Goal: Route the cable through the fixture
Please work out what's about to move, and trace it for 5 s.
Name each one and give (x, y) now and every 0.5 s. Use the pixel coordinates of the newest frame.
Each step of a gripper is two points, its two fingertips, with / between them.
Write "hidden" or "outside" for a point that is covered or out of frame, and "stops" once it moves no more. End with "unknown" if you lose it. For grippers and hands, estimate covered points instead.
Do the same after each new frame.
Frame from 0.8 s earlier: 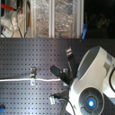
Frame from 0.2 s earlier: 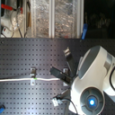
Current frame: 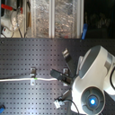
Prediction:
white cable with green mark: (36, 79) (36, 79) (35, 79) (35, 79) (34, 80) (34, 80) (34, 80) stops
robot's right gripper: (74, 46)/(74, 45) (73, 45)/(73, 44) (70, 44)/(70, 43) (68, 45)/(68, 44) (68, 47)/(68, 45) (67, 51)/(67, 50) (64, 48)/(64, 47) (63, 48)/(63, 47) (62, 48)/(62, 47) (59, 48)/(59, 47) (58, 47)/(58, 46)

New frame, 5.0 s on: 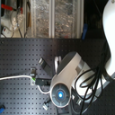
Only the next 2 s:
robot's right gripper: (58, 47)/(58, 46) (58, 48)/(58, 47) (59, 51)/(59, 50) (59, 51)/(59, 50) (60, 49)/(60, 49)

